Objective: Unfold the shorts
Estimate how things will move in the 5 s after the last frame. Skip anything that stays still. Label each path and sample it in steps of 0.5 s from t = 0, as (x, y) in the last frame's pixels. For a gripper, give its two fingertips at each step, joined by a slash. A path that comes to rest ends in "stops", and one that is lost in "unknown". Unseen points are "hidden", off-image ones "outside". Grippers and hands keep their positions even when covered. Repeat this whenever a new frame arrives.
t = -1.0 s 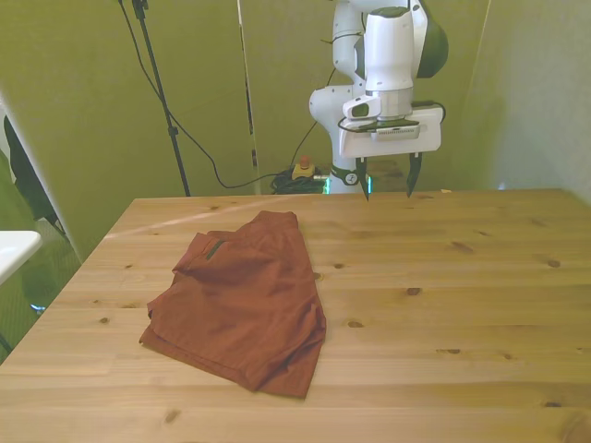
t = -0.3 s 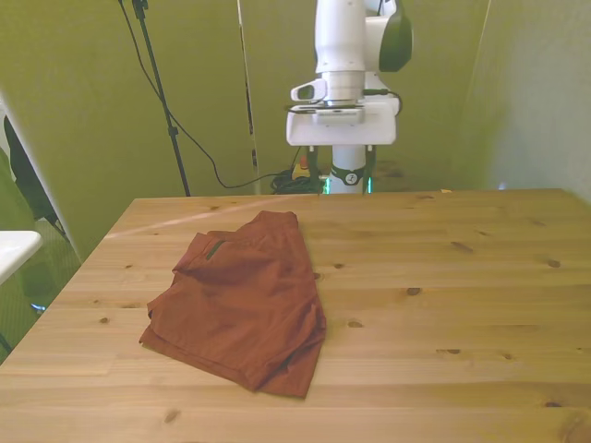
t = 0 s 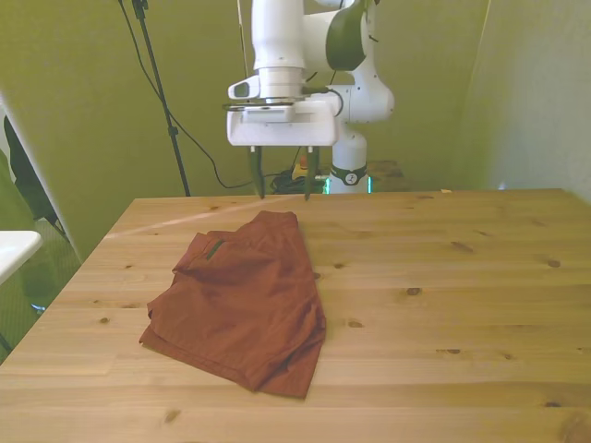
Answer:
rust-red shorts: (249, 305) (249, 305) (249, 305) (249, 305) (249, 305) (249, 305) (255, 306) (269, 308) (283, 310) (297, 315) (310, 324)
gripper: (264, 195)/(304, 197) (208, 207)/(244, 210) (151, 258)/(173, 268) (168, 293)/(190, 304) (177, 301)/(196, 310) (180, 312)/(189, 316) (184, 314)/(184, 315) (207, 296)/(207, 296) (308, 279)/(308, 279) (459, 334)/(459, 334) (480, 342)/(488, 344)

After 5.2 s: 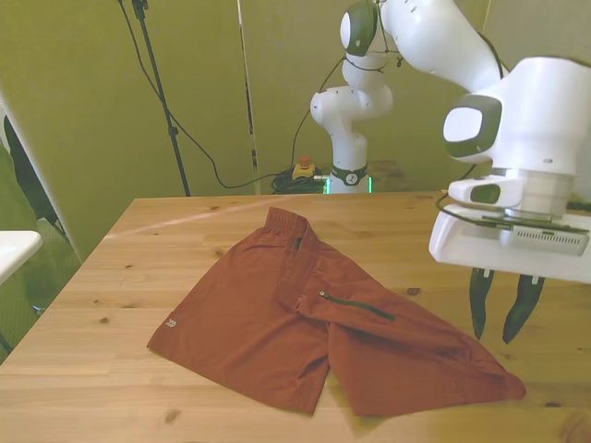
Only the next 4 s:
rust-red shorts: (316, 328) (316, 328) (316, 328) (316, 328) (316, 328) (316, 328) (316, 327) (323, 324) (342, 317)
gripper: (483, 327)/(501, 330) (336, 233)/(378, 239) (262, 261)/(310, 256) (258, 300)/(303, 289) (270, 307)/(313, 295) (279, 307)/(306, 300) (289, 305)/(298, 303) (321, 282)/(321, 282) (423, 231)/(423, 231)

